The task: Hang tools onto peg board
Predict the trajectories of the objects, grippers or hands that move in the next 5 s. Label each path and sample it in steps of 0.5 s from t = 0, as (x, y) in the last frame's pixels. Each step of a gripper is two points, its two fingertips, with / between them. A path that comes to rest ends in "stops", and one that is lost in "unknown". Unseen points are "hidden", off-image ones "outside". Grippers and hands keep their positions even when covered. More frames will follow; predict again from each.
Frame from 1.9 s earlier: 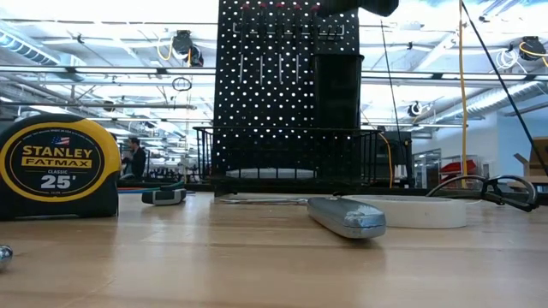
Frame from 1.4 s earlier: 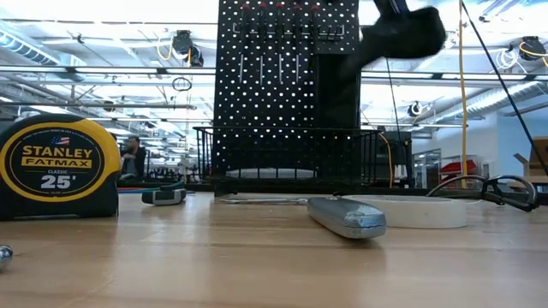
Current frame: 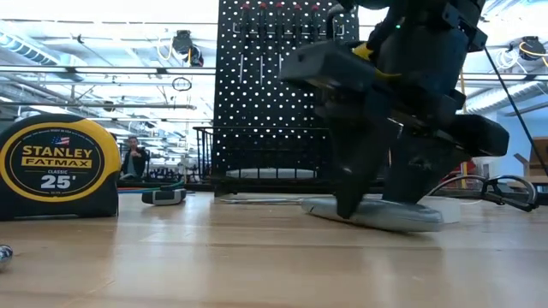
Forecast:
gray utility knife: (372, 214) (351, 177) hidden hidden hidden hidden hidden hidden (167, 6) (192, 21) (230, 50)
robot's left gripper: outside outside outside outside outside outside outside outside outside (200, 16)/(202, 12) (251, 46)/(252, 44)
robot's right gripper: (354, 224)/(390, 227) (364, 204)/(382, 205) (270, 55)/(288, 69) outside outside outside outside outside outside (368, 21)/(374, 36) (358, 68)/(368, 93)

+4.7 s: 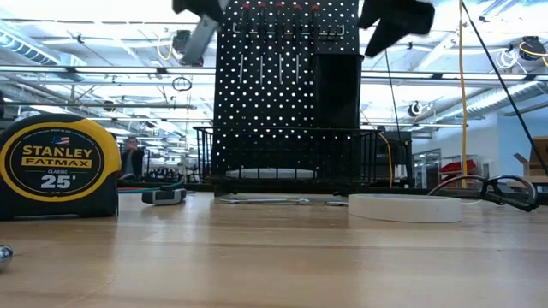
gray utility knife: (205, 29) (247, 64) (250, 95) (253, 126) (270, 165) (274, 172) stops
robot's left gripper: (222, 27)/(223, 23) (260, 65)/(261, 64) (264, 113)/(264, 115) (264, 121)/(263, 125) (266, 114)/(265, 120) (265, 29)/(267, 23) outside (143, 5)/outside (104, 65)/(87, 42) (116, 58)/(100, 36) (138, 56)/(124, 37)
robot's right gripper: (360, 33)/(367, 58) (347, 72)/(357, 101) (336, 72)/(347, 103) (337, 72)/(347, 103) (337, 72)/(347, 102) (324, 33)/(330, 69) outside/(300, 3) outside/(284, 9) (328, 42)/(336, 76) (355, 174)/(369, 179) (492, 124)/(515, 146)

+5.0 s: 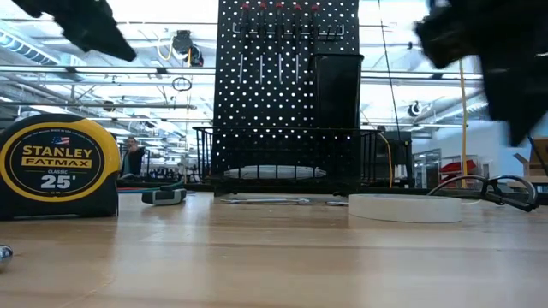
black-handled ratchet: hidden hidden hidden hidden (541, 166) (475, 8) (326, 2) hidden hidden hidden hidden
robot's left gripper: (138, 56)/(124, 37) (211, 42)/(203, 23) (220, 42)/(213, 22) (220, 42)/(213, 22) (225, 21)/outside outside outside outside outside outside outside
robot's right gripper: (492, 124)/(515, 146) outside outside outside outside outside/(397, 4) outside outside outside outside outside

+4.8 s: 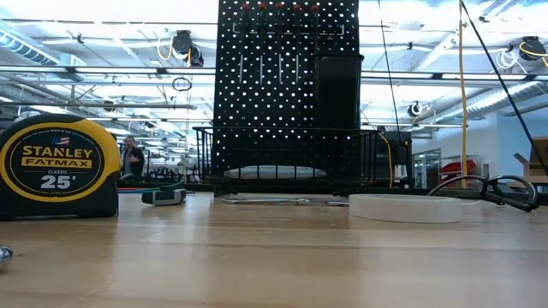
black-handled ratchet: hidden hidden hidden hidden hidden hidden hidden (347, 10) (344, 22) (341, 35) (340, 40)
robot's left gripper: outside outside outside outside outside outside outside outside outside (346, 12)/(348, 12) (346, 16)/(349, 15)
robot's right gripper: outside outside outside outside outside outside outside/(382, 10) outside/(383, 12) outside outside outside

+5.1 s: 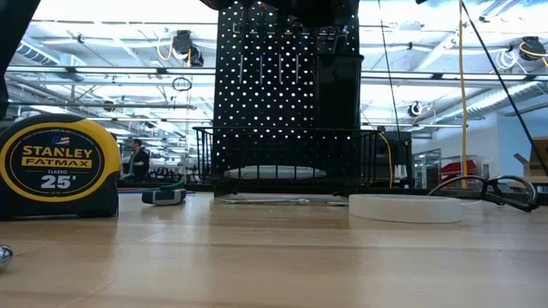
black-handled ratchet: (340, 41) (340, 42) (339, 43) (339, 44) (344, 40) (348, 50) (348, 61) (347, 71) stops
robot's left gripper: (345, 16)/(347, 16) (340, 19)/(342, 19) (341, 19)/(343, 19) (339, 13)/(352, 10) outside outside outside outside outside outside (167, 2)/outside
robot's right gripper: outside outside outside outside outside (350, 6)/(353, 9) (343, 26)/(347, 29) (338, 37)/(347, 42) (339, 35)/(353, 43) outside outside

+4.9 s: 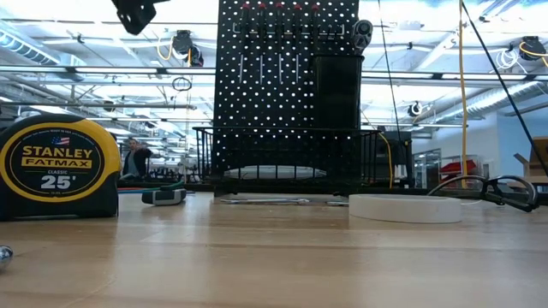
silver combination wrench: hidden hidden hidden hidden hidden hidden hidden (527, 164) (430, 128) (331, 110) (301, 109)
robot's left gripper: outside outside outside outside outside outside outside outside outside (262, 70)/(271, 45) (265, 86)/(276, 62)
robot's right gripper: outside outside outside outside outside outside outside outside (428, 119)/(432, 121) (332, 116)/(335, 118) (302, 115)/(305, 116)

